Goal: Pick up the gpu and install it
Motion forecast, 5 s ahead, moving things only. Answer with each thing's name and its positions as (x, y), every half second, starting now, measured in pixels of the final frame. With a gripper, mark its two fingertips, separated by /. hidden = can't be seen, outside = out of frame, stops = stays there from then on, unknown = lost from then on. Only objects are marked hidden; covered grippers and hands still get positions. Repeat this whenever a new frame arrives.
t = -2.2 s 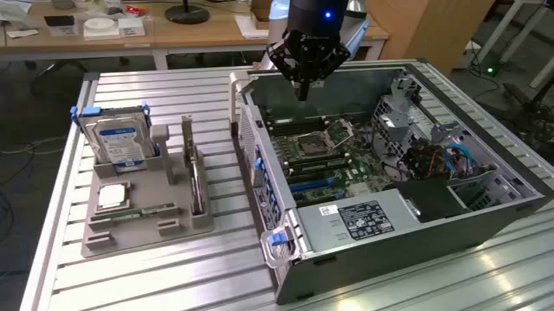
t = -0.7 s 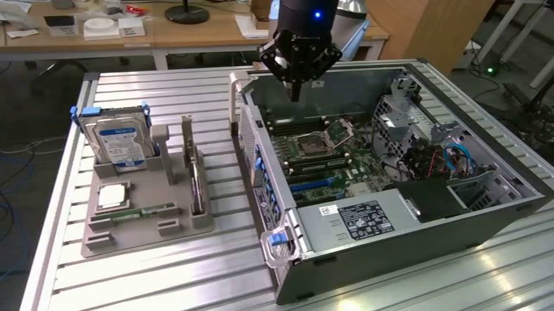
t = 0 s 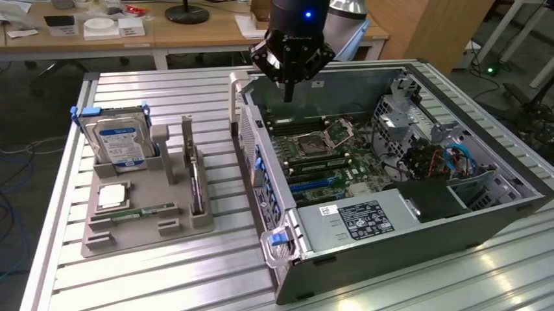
gripper: (286, 100)/(286, 100) (280, 101)/(280, 101) (275, 101)/(275, 101) (269, 102)/(269, 102) (263, 102)/(263, 102) (257, 103)/(257, 103) (251, 103)/(250, 103) (244, 104)/(244, 104) (238, 104)/(238, 104) (231, 105)/(231, 105) (224, 106)/(224, 106)

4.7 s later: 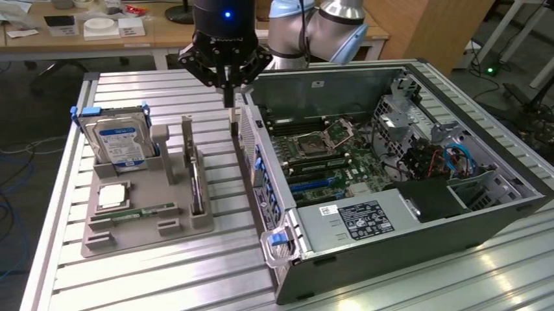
gripper: (229, 105)/(229, 105) (221, 106)/(221, 106) (214, 107)/(214, 107) (205, 107)/(205, 107) (197, 108)/(197, 108) (188, 109)/(188, 109) (180, 110)/(180, 110) (180, 110)/(180, 110) (180, 110)/(180, 110) (180, 110)/(180, 110) (186, 110)/(174, 110)

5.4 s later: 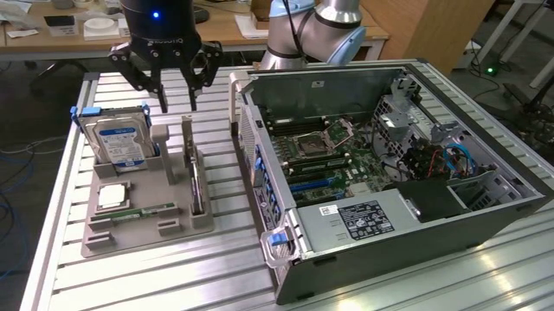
gripper: (191, 109)/(169, 110) (195, 108)/(163, 111) (196, 111)/(163, 114) (196, 113)/(163, 116) (197, 117)/(164, 120) (197, 120)/(164, 123) (197, 122)/(165, 125) (198, 124)/(165, 127) (198, 126)/(166, 129) (198, 128)/(166, 132) (198, 131)/(167, 134)

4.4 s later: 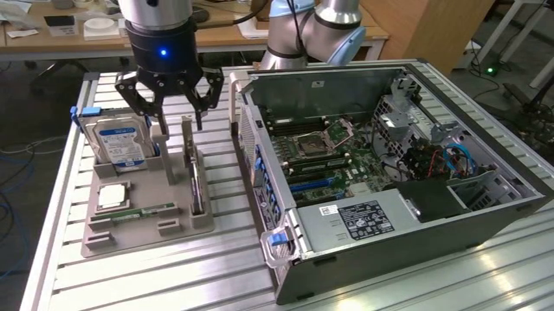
gripper: (198, 128)/(166, 131) (198, 130)/(167, 134) (199, 133)/(167, 136) (199, 135)/(168, 138) (199, 136)/(168, 140) (199, 138)/(168, 142) (199, 140)/(169, 144) (200, 141)/(169, 145) (200, 143)/(169, 147) stops

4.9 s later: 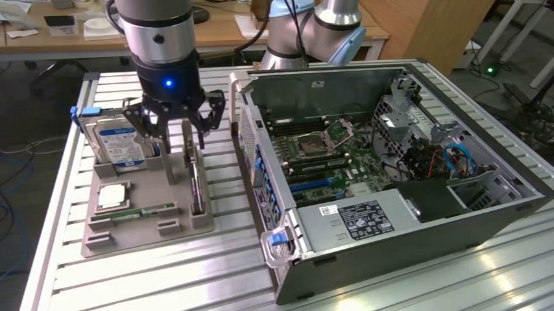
gripper: (200, 147)/(170, 150) (200, 148)/(170, 152) (201, 150)/(170, 154) (201, 151)/(171, 155) (201, 153)/(171, 157) (201, 154)/(172, 158) (201, 156)/(172, 160) (202, 157)/(172, 161) (202, 159)/(173, 163) (202, 162)/(173, 166) (203, 166)/(174, 170)

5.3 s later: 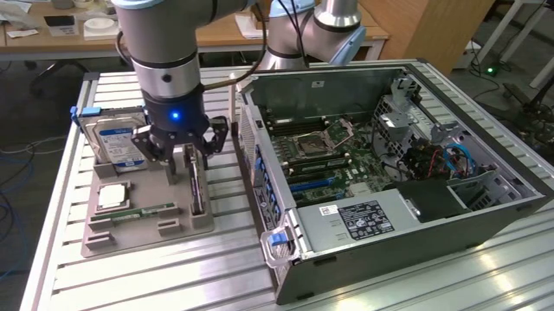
gripper: (204, 168)/(175, 172) (205, 170)/(176, 174) (205, 171)/(177, 176) (206, 174)/(178, 179) (207, 178)/(179, 182) (208, 180)/(180, 185) (208, 182)/(181, 186) stops

